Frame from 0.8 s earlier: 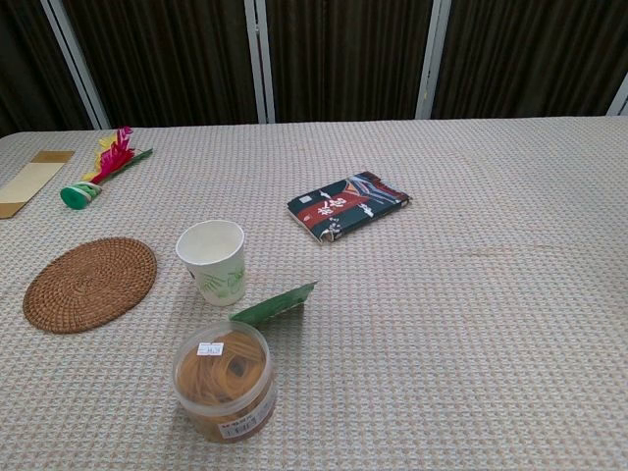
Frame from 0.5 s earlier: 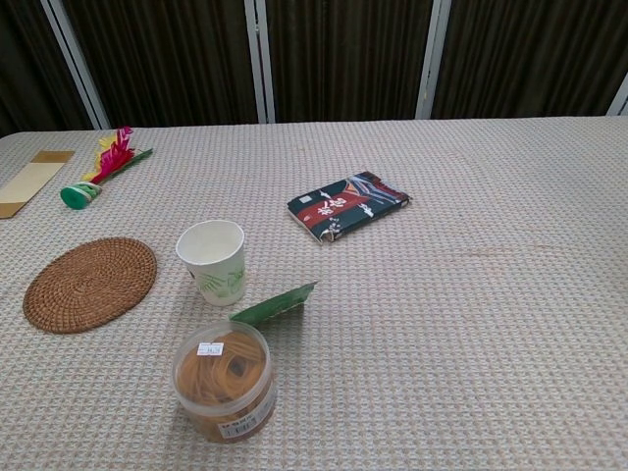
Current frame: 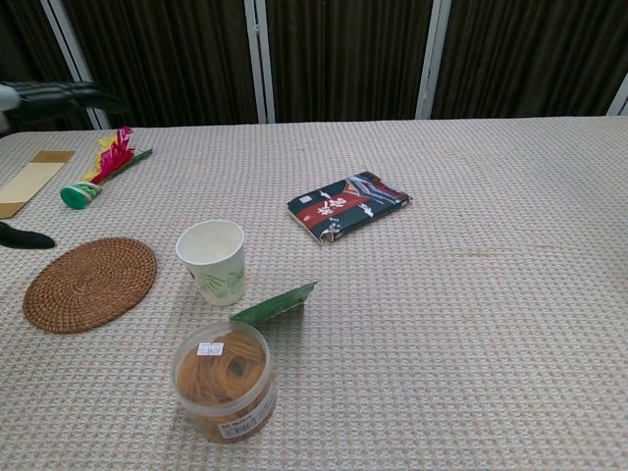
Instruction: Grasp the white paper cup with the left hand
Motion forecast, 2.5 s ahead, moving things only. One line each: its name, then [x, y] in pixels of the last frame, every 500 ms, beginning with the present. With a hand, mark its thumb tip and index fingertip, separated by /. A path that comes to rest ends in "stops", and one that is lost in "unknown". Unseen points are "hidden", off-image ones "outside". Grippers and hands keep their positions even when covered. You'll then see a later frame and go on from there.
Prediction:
white paper cup with green leaf print: [214, 262] [214, 262] [212, 264] [187, 228] [97, 212] [75, 248]
left robot hand: [54, 243]/[128, 108] [149, 268]/[210, 184] [197, 284]/[241, 229] [182, 252]/[215, 200] [92, 234]/[123, 185] [69, 266]/[97, 222]

